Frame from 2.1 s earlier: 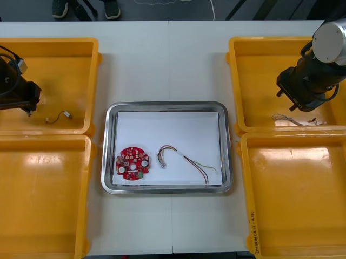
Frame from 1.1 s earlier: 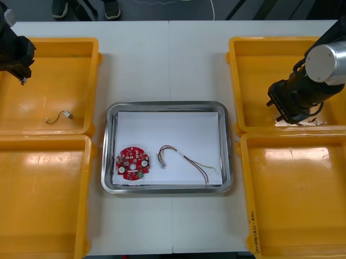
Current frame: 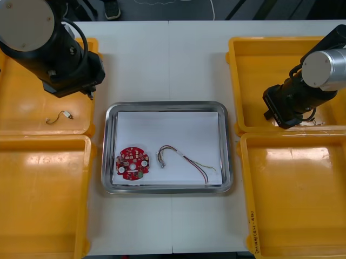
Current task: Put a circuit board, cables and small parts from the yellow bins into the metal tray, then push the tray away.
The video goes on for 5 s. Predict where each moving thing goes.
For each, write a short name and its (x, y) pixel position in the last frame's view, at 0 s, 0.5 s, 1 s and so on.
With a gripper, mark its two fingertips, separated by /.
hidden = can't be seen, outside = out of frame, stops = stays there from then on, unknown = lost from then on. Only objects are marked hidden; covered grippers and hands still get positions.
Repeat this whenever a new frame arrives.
small motor with dark wires: (89, 93) (101, 98) (108, 117) (118, 125) (127, 128) (131, 131) (133, 132) stops
grey twisted wire bundle: (297, 121) (292, 118) (281, 101) stops
robot's left gripper: (95, 90)/(92, 92) (106, 96)/(103, 97) (112, 114)/(109, 115) (123, 124)/(120, 125) (133, 126)/(130, 126) (136, 128)/(133, 129) (140, 128)/(131, 131) (142, 127)/(125, 131) (134, 112)/(115, 117) (123, 93)/(104, 97) (96, 74)/(76, 79)
robot's right gripper: (263, 118)/(264, 118) (262, 112)/(262, 113) (258, 84)/(258, 84) (260, 91)/(260, 92) (257, 87)/(263, 99) (257, 84)/(269, 94) (268, 92)/(283, 94) (269, 100)/(283, 99) (271, 101)/(285, 100) (273, 103)/(287, 101) (272, 105)/(286, 104)

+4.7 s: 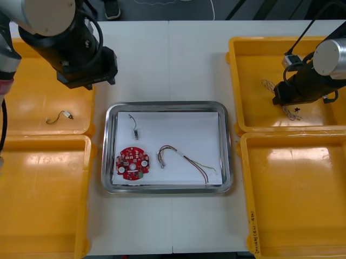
small motor with dark wires: (63, 115) (63, 115) (63, 115) (63, 115) (63, 115) (63, 115) (63, 115) (63, 115) (62, 115) (62, 115) (57, 106)
grey twisted wire bundle: (281, 101) (281, 101) (282, 102) (283, 105) (277, 102) (269, 98) (253, 98) (226, 105) (203, 120) (187, 130) (184, 136)
robot's left gripper: (114, 83)/(94, 87) (83, 76)/(63, 81) (55, 85)/(35, 86) (54, 92)/(35, 95) (62, 99)/(44, 103) (71, 104)/(54, 109) (77, 110)/(60, 115) (78, 109)/(62, 114) (77, 109)/(62, 114) (70, 111)/(68, 112) (67, 105)/(64, 106)
robot's right gripper: (272, 104)/(286, 102) (272, 105)/(285, 104) (279, 105)/(280, 105) (280, 110)/(280, 110) (272, 100)/(272, 100) (264, 97)/(265, 97) (254, 97)/(255, 97) (223, 109)/(223, 109) (202, 120)/(202, 120) (184, 131)/(184, 130) (186, 137)/(186, 137)

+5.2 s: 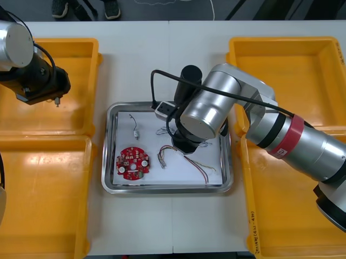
small motor with dark wires: (55, 100) (47, 96) (44, 94) (50, 89) (73, 88) (110, 89) (140, 97) (140, 117) (140, 126) (141, 129) (143, 131)
robot's left gripper: (62, 95)/(59, 96) (54, 91)/(51, 92) (52, 89)/(49, 90) (56, 83)/(53, 84) (83, 83)/(79, 84) (115, 80)/(112, 81) (150, 93)/(147, 93) (147, 115)/(144, 116) (148, 123)/(145, 124) (148, 126)/(145, 126) (157, 127)/(140, 131)
robot's right gripper: (184, 140)/(184, 139) (181, 145)/(187, 135) (180, 143)/(188, 129) (190, 139)/(199, 125) (212, 145)/(227, 135) (247, 156)/(265, 151) (273, 166)/(292, 164) (288, 172)/(308, 173) (287, 177)/(307, 178) stops

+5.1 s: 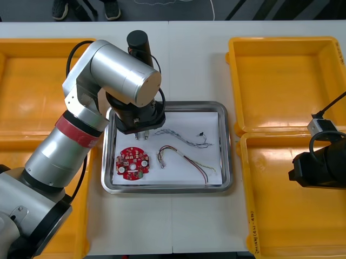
robot's left gripper: (157, 128)/(140, 131) (157, 120)/(139, 123) (132, 96)/(114, 101) (84, 75)/(66, 84) (51, 74)/(31, 81) (33, 93)/(12, 95) (17, 122)/outside (11, 139)/outside (7, 144)/outside (12, 145)/outside (12, 145)/outside
robot's right gripper: (287, 178)/(307, 179) (287, 178)/(307, 179) (287, 178)/(307, 179) (287, 178)/(307, 179) (286, 178)/(306, 180) (286, 179)/(305, 180) (286, 179)/(305, 180) (285, 179)/(305, 180) (285, 179)/(305, 180) (284, 180)/(304, 181) (273, 184)/(291, 179)

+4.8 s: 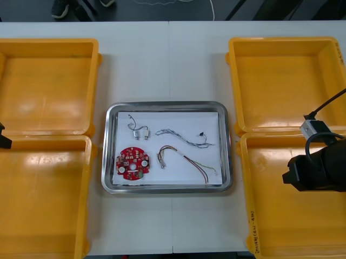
small motor with dark wires: (135, 131) (135, 131) (135, 131) (135, 131) (135, 131) (135, 131) (135, 132) (136, 134) (134, 134) (134, 125) (134, 112)
small motor with dark wires: (143, 131) (143, 131) (143, 131) (143, 131) (143, 131) (143, 131) (143, 132) (143, 134) (142, 134) (141, 126) (141, 113)
grey twisted wire bundle: (185, 139) (185, 139) (185, 139) (185, 139) (185, 139) (185, 139) (185, 140) (185, 143) (184, 141) (183, 132) (182, 119)
metal tray lined with paper: (167, 147) (167, 147) (167, 147) (167, 147) (167, 147) (167, 147) (167, 148) (167, 151) (166, 149) (165, 140) (165, 126)
round red circuit board: (132, 163) (132, 163) (132, 163) (132, 163) (132, 163) (132, 163) (132, 165) (132, 167) (131, 166) (131, 157) (131, 144)
red, black and yellow cable: (183, 159) (183, 159) (183, 159) (183, 159) (183, 159) (183, 159) (183, 161) (183, 163) (182, 162) (182, 153) (182, 139)
robot's right gripper: (281, 181)/(300, 181) (252, 188)/(266, 176) (220, 191)/(226, 171) (185, 197)/(188, 177) (171, 202)/(172, 182) (169, 203)/(169, 184) (168, 206)/(168, 187) (169, 207)/(168, 189) (168, 197)/(168, 191) (166, 186)/(166, 181) (166, 168)/(166, 164)

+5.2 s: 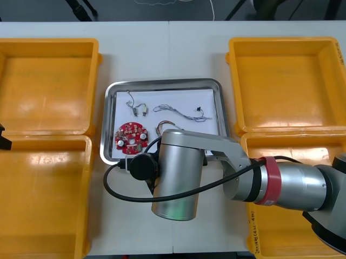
small motor with dark wires: (134, 107) (139, 93) (139, 76) (139, 66) (139, 55) (141, 49) (143, 43) stops
small motor with dark wires: (141, 107) (146, 93) (145, 76) (145, 67) (145, 56) (147, 50) (149, 44) stops
grey twisted wire bundle: (182, 113) (185, 100) (184, 84) (183, 74) (182, 64) (183, 58) (185, 52) (184, 51) (184, 51) (184, 51) hidden
metal tray lined with paper: (165, 121) (169, 106) (167, 88) (166, 79) (165, 67) (167, 61) (168, 55) stops
round red circuit board: (131, 138) (136, 122) (136, 104) (136, 94) (135, 81) (137, 74) (138, 69) stops
red, black and yellow cable: (182, 134) (184, 120) (183, 101) (182, 93) (181, 81) (182, 75) (183, 70) (182, 68) (182, 68) hidden hidden
robot's right gripper: (168, 162)/(168, 158) (171, 147)/(171, 142) (169, 128)/(169, 124) (167, 117)/(167, 113) (166, 103)/(166, 99) (167, 96)/(167, 93) (167, 90)/(167, 86) (166, 88)/(166, 84) (165, 93)/(166, 78) (169, 91)/(171, 74) (160, 96)/(162, 79)

